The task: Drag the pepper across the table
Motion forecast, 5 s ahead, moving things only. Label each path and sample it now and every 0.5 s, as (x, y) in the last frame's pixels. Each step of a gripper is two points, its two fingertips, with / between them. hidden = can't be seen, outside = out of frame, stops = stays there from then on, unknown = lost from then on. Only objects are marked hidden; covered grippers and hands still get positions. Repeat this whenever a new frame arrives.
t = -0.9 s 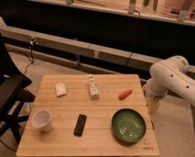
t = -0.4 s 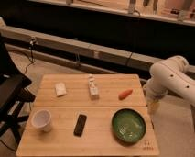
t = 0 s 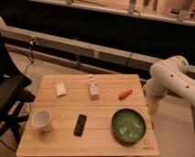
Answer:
robot's right gripper: (151, 113)/(145, 91) (151, 113)/(145, 91) (151, 113)/(145, 91) (148, 112)/(143, 90) (148, 111)/(142, 90) (145, 111)/(139, 90) (142, 109)/(135, 89) (140, 108)/(133, 89) (138, 108)/(130, 89) (136, 108)/(128, 89) (135, 107)/(125, 90)

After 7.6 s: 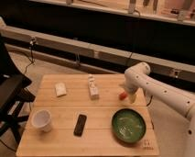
robot's right gripper: (131, 103)/(121, 87) (131, 103)/(121, 88) (131, 103)/(121, 88) (131, 102)/(121, 87) (131, 103)/(121, 88) (131, 103)/(121, 87) (130, 103)/(120, 87) (129, 103)/(120, 88) (128, 101)/(122, 92) (125, 97)/(124, 95) (126, 97)/(125, 96)

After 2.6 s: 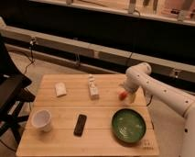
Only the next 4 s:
robot's right gripper: (131, 103)/(121, 87) (130, 103)/(120, 88) (129, 103)/(120, 89) (127, 100)/(123, 93) (125, 96)/(125, 95) stops

